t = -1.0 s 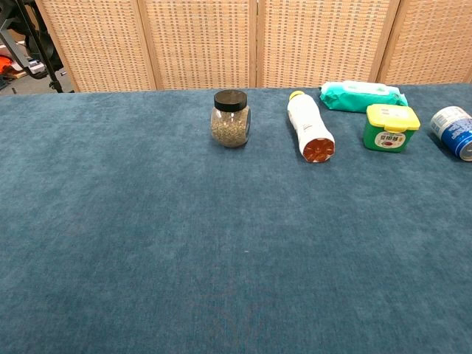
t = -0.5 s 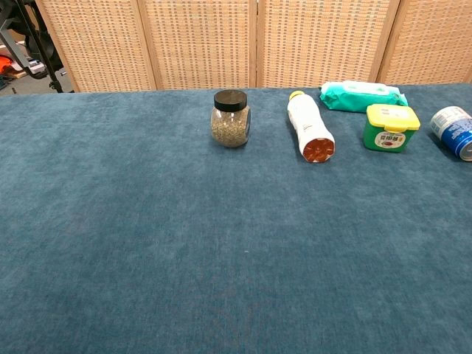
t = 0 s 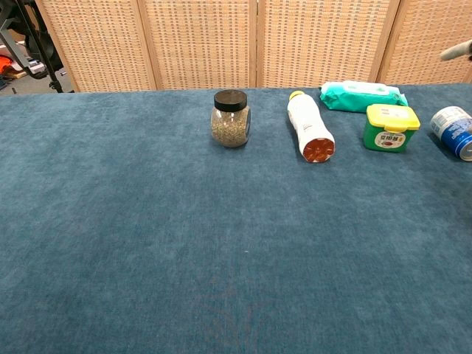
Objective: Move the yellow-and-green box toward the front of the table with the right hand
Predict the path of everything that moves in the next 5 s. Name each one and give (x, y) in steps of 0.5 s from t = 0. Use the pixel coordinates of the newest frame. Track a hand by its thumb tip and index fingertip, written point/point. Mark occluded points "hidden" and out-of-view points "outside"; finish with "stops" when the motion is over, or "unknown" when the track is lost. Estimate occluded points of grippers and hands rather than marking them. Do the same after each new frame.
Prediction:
green box with yellow lid: (391, 128) (391, 128) (391, 129) (398, 127) (424, 115) (462, 148) (461, 193) (454, 211) (454, 211) (452, 209) (444, 204)
right robot hand: (468, 130)/(441, 57) (408, 134)/(390, 78) (384, 138)/(371, 90) (381, 141)/(375, 105) (411, 137)/(400, 93) (459, 175)/(432, 130) (468, 215)/(421, 165) (471, 221)/(410, 155) (471, 223)/(442, 154) (471, 234)/(445, 175) (471, 223)/(430, 171)

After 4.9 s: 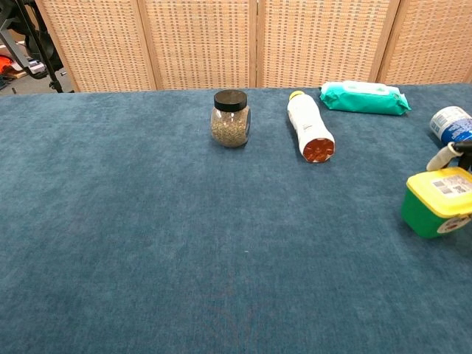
green box with yellow lid: (441, 202) (458, 214) (453, 234) (442, 233) (437, 228) (437, 228) (432, 224) (443, 208) (463, 224) (449, 226) (440, 215)
right robot hand: (471, 220)/(428, 170) (471, 238)/(439, 176) (471, 248)/(426, 182) (471, 215)/(425, 144) (471, 232)/(420, 150) (467, 260)/(396, 175) (453, 253)/(397, 191) (468, 231)/(411, 176) (471, 240)/(426, 198) (463, 218)/(408, 186) (468, 194)/(401, 137)

